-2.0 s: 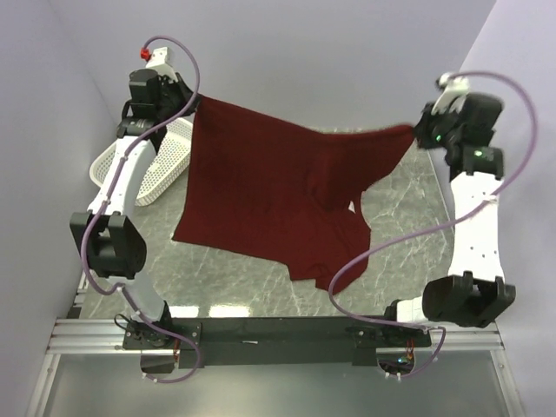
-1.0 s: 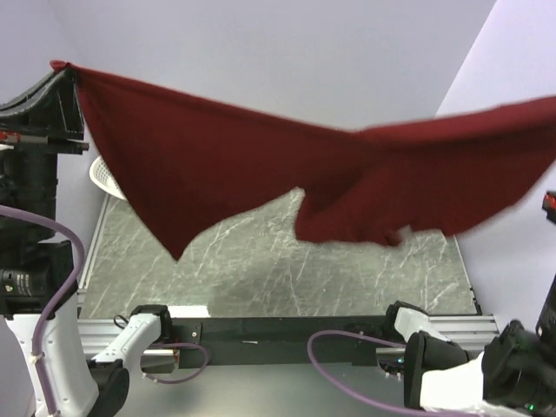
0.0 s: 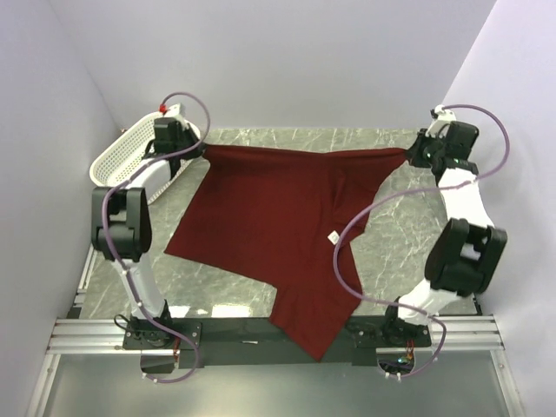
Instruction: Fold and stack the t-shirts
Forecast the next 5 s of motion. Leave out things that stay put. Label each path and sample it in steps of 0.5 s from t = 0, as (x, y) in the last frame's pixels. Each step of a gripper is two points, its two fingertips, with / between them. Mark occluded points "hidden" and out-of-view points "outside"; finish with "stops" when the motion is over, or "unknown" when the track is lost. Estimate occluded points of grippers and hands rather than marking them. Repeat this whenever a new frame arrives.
dark red t-shirt: (288, 224) (300, 213) (317, 177) (328, 133) (298, 194) (292, 217) (299, 216) (297, 213) (293, 210) (295, 194) (307, 153)
robot's left gripper: (203, 146)/(204, 146) (206, 139)/(207, 138) (209, 137)/(209, 137) (150, 84)/(151, 84) (154, 74)/(155, 74) (234, 127)/(235, 127) (235, 135)/(236, 135) (231, 135)/(232, 135) (226, 133)/(226, 133) (228, 128)/(229, 128) (194, 84)/(195, 84)
robot's right gripper: (407, 153)/(407, 153) (401, 103)/(401, 103) (411, 73)/(411, 73) (489, 34)/(489, 34) (479, 55)/(479, 55) (403, 141)/(403, 141) (383, 116)/(383, 116) (366, 95)/(366, 95) (404, 138)/(404, 138) (405, 115)/(405, 115) (422, 90)/(422, 90)

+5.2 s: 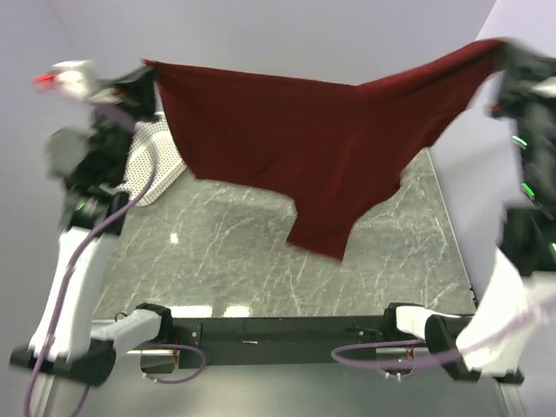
dark red t-shirt: (313, 135) (321, 189) (297, 228) (293, 230) (291, 226) (287, 226) (287, 226) (287, 226) (287, 227) stops
robot's left gripper: (150, 64)/(151, 64) (93, 57)/(94, 57) (214, 138)/(215, 138) (227, 148)/(227, 148) (221, 138)/(221, 138) (218, 139)/(219, 139) (220, 135)/(221, 135) (222, 140)/(223, 140) (219, 141)/(220, 141) stops
robot's right gripper: (513, 39)/(513, 39) outside (414, 143)/(414, 143) (392, 152)/(392, 152) (375, 123)/(375, 123) (374, 136)/(374, 136) (378, 129)/(378, 129) (380, 145)/(380, 145) (387, 151)/(387, 151) (389, 158)/(389, 158) (388, 167)/(388, 167)

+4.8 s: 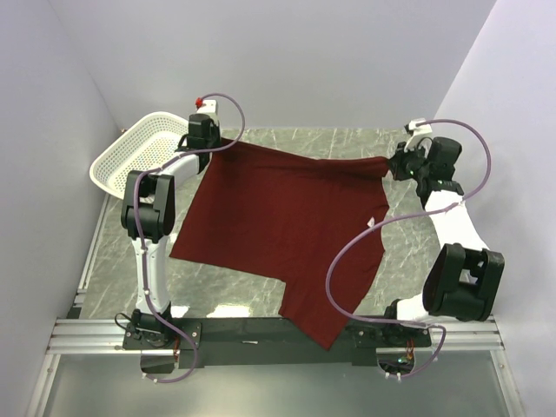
robot's left gripper: (217, 139)/(218, 139) (216, 141)/(217, 141) (215, 143)/(216, 143) (214, 145)/(215, 145) (213, 152)/(213, 152) (206, 155)/(215, 155) (201, 145)/(220, 146) (203, 158)/(221, 159) (203, 155)/(221, 156) stops
robot's right gripper: (388, 162)/(388, 162) (386, 176)/(386, 176) (386, 180)/(386, 180) (385, 184)/(385, 184) (385, 190)/(385, 190) (387, 192)/(387, 192) (384, 196)/(384, 196) (380, 208)/(380, 208) (376, 213)/(376, 213) (374, 223)/(374, 223) (369, 246)/(375, 237)

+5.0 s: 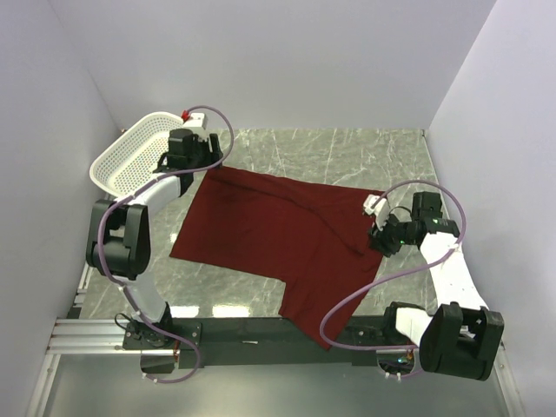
robot's left gripper: (204, 154)/(223, 154) (212, 154)/(229, 153) (222, 178)/(238, 173) (208, 159)/(223, 155) (207, 163)/(215, 162) (212, 164)/(215, 164) (212, 174)/(212, 174) (208, 175)/(208, 175) (205, 178)/(205, 178) (192, 182)/(203, 180) (186, 166)/(208, 162)
robot's right gripper: (369, 246)/(374, 237) (361, 215)/(368, 210) (355, 214)/(363, 210) (355, 215)/(363, 211) (355, 215)/(363, 211) (355, 215)/(364, 211) (356, 214)/(364, 211) (356, 214)/(364, 211) (356, 214)/(364, 211) (356, 214)/(364, 211) (352, 216)/(360, 212)

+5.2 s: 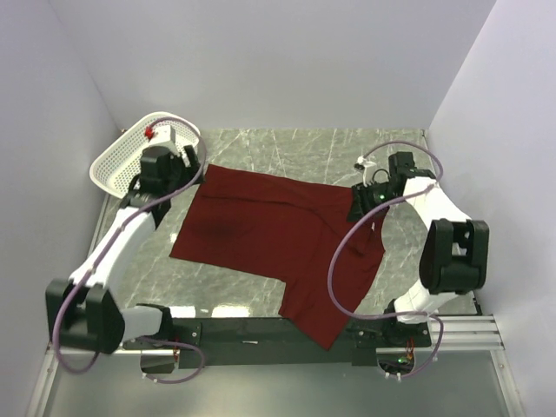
robot's left gripper: (177, 172)/(202, 167) (171, 183)/(197, 180) (171, 184)/(197, 180) (172, 184)/(197, 181) (172, 184)/(197, 181) (172, 184)/(198, 181) (178, 198)/(202, 192) (188, 249)/(204, 229) (176, 270)/(190, 249) (174, 267)/(187, 246) (173, 265)/(185, 243)
robot's right gripper: (347, 220)/(355, 217) (339, 218)/(347, 215) (335, 214)/(343, 212) (338, 213)/(338, 213) (335, 220)/(335, 220) (310, 247)/(313, 242) (332, 253)/(333, 243) (323, 293)/(317, 280) (327, 320)/(317, 308) (330, 348)/(319, 339) (336, 359)/(325, 351)

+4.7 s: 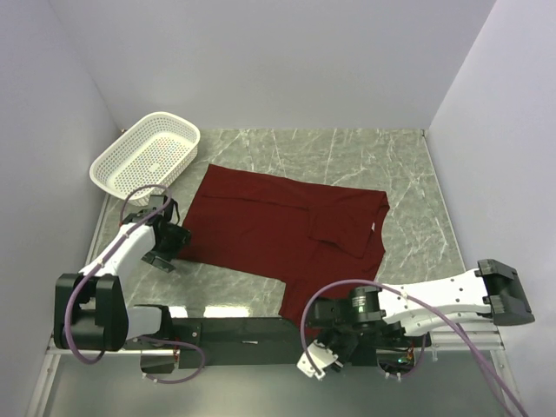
dark red t-shirt: (286, 240) (286, 240) (286, 239) (286, 238) (286, 237) (286, 236) (286, 236) (286, 233) (286, 227) (286, 220) (286, 219)
robot's left gripper: (174, 267)/(186, 246) (172, 266)/(184, 244) (174, 267)/(186, 245) (176, 268)/(187, 246) (173, 266)/(180, 253) (172, 256)/(176, 250) (170, 256)/(171, 253) (169, 246)/(169, 246) (170, 233)/(170, 233) (174, 221)/(174, 221) (177, 215)/(177, 215)
robot's right gripper: (338, 356)/(326, 347) (331, 357)/(321, 347) (322, 348)/(320, 347) (322, 331)/(322, 331) (322, 323)/(322, 323) (322, 320)/(322, 320) (322, 318)/(322, 318) (324, 305)/(324, 305) (336, 267)/(336, 267) (361, 235)/(361, 235) (364, 231)/(364, 231)

